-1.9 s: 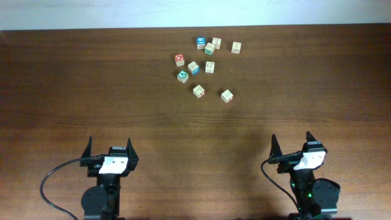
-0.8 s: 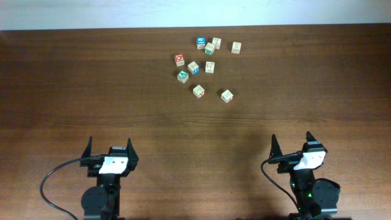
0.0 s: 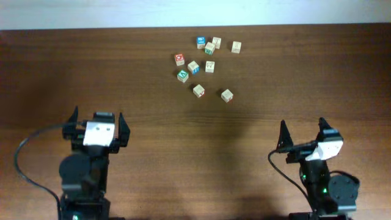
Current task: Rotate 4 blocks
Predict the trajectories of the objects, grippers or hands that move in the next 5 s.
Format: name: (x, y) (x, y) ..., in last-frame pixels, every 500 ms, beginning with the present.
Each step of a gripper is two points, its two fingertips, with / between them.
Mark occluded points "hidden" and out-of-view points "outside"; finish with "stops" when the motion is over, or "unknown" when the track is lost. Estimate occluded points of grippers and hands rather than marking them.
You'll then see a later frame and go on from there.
wooden block with red 6/9 face: (227, 96) (227, 96) (227, 96) (227, 96) (228, 98) (229, 100) hidden (228, 100) (229, 104) (232, 109) (232, 109)
robot's left gripper: (79, 109)/(119, 113) (104, 63)/(137, 72) (128, 73)/(155, 78) (107, 78)/(137, 74) stops
robot's right gripper: (283, 122)/(318, 118) (258, 74)/(285, 71) (223, 78)/(244, 86) (226, 86)/(244, 96) (223, 94)/(236, 101) (226, 99)/(236, 101) (228, 120)/(238, 120) (224, 95)/(237, 98) (226, 97)/(235, 99) (227, 111)/(238, 111) (210, 81)/(227, 83)

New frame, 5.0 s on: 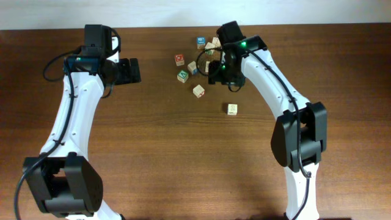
wooden block with red 6/9 face: (232, 109) (232, 109) (232, 109) (232, 109) (232, 109) (234, 109) (235, 111) (232, 114) (226, 116) (217, 118) (215, 119)
wooden block with red letter side: (199, 91) (199, 91) (203, 96) (209, 105) (216, 113) (218, 113) (219, 112) (218, 112) (214, 112) (210, 111) (210, 111)
robot's left gripper: (106, 78)/(136, 73) (84, 83)/(114, 74) (84, 84)/(114, 76) stops
robot's right gripper: (210, 81)/(227, 83) (195, 85)/(213, 93) (198, 95)/(209, 98) (195, 93)/(207, 93) (213, 111)/(220, 111) (212, 88)/(228, 88) (236, 99)/(250, 100) (230, 110)/(242, 110) (243, 118)/(256, 118) (222, 113)/(235, 114) (199, 95)/(211, 95)

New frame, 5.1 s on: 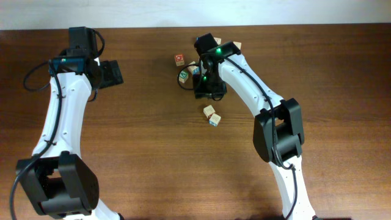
wooden block with red 6/9 face: (214, 120) (214, 120) (214, 120) (214, 120) (214, 120) (214, 120) (216, 121) (223, 121) (233, 116) (234, 114) (230, 107)
wooden block with red letter side: (210, 111) (204, 114) (202, 117) (202, 117) (203, 117) (204, 117) (205, 117) hidden hidden (217, 104) (217, 104)
robot's right gripper: (197, 97)/(207, 97) (198, 112)/(208, 111) (202, 93)/(214, 93) (209, 107)/(223, 106) (183, 122)/(195, 118) (187, 125)/(196, 122) (199, 118)/(208, 117) (205, 126)/(213, 125) (221, 115)/(228, 113) (233, 113)/(243, 114) (228, 110)/(234, 111)

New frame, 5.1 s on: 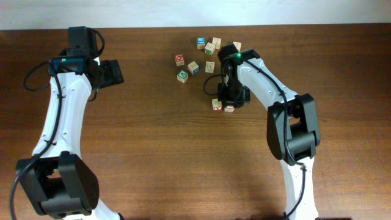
robot's right gripper: (226, 106)/(232, 107) (223, 100)/(234, 99) (192, 97)/(201, 97) (204, 100)/(211, 101) (209, 103)/(216, 103) (225, 87)/(232, 87) (226, 98)/(231, 98) (223, 97)/(230, 98) (213, 98)/(218, 98) (215, 100)/(220, 100) (204, 101)/(213, 99)

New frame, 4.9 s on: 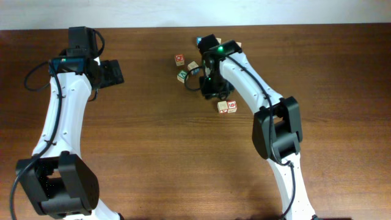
plain wooden picture block: hidden hidden hidden (210, 67) (210, 67) (210, 72) (211, 85) (212, 98) (212, 106) stops
wooden block with blue side: (193, 68) (193, 68) hidden (193, 68) (193, 68) (193, 68) (193, 68) (193, 68) hidden (203, 85) (200, 113)
wooden block with green letter top: (183, 76) (183, 76) (183, 76) (183, 76) (183, 76) (183, 76) (183, 76) (183, 76) (185, 86) stops
robot's right gripper: (208, 98)/(216, 97) (209, 107)/(217, 105) (194, 68)/(208, 66) (205, 58)/(217, 59) (205, 60)/(215, 61) (209, 67)/(215, 67) (204, 107)/(211, 106) (201, 95)/(214, 93) (188, 70)/(197, 67) (199, 85)/(206, 85) (196, 115)/(205, 113)

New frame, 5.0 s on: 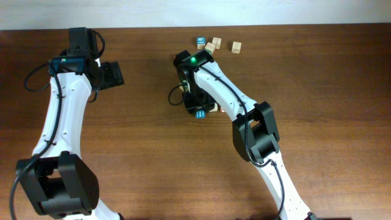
wooden block with red 6/9 face: hidden hidden (235, 106) hidden (241, 107) (241, 107) hidden hidden hidden hidden (244, 107)
wooden block with red letter side: (225, 106) (225, 106) (225, 106) hidden (232, 106) (232, 106) (232, 106) hidden hidden hidden (235, 106)
plain wooden picture block: (212, 106) hidden hidden (223, 102) (223, 102) (224, 105) (223, 105) (223, 106) (224, 105) stops
wooden block with blue side: (200, 113) (200, 115) (201, 114) (215, 108) (215, 108) (215, 108) (215, 108) hidden (215, 103) (218, 105) (218, 105)
robot's left gripper: (85, 87)/(116, 78) (85, 87)/(116, 78) (85, 87)/(116, 78) (85, 87)/(116, 78) (86, 88)/(116, 79) (86, 88)/(116, 79) (86, 88)/(116, 79) (86, 88)/(116, 79) (86, 88)/(116, 79) (86, 88)/(116, 79) (150, 84)/(177, 82)
robot's right gripper: (196, 115)/(205, 113) (185, 118)/(189, 117) (193, 116)/(197, 114) (201, 90)/(207, 89) (222, 91)/(226, 91) (226, 99)/(227, 99) (207, 113)/(207, 113) (213, 114)/(214, 114) (205, 99)/(205, 99) (210, 104)/(211, 104) (293, 47)/(295, 48)

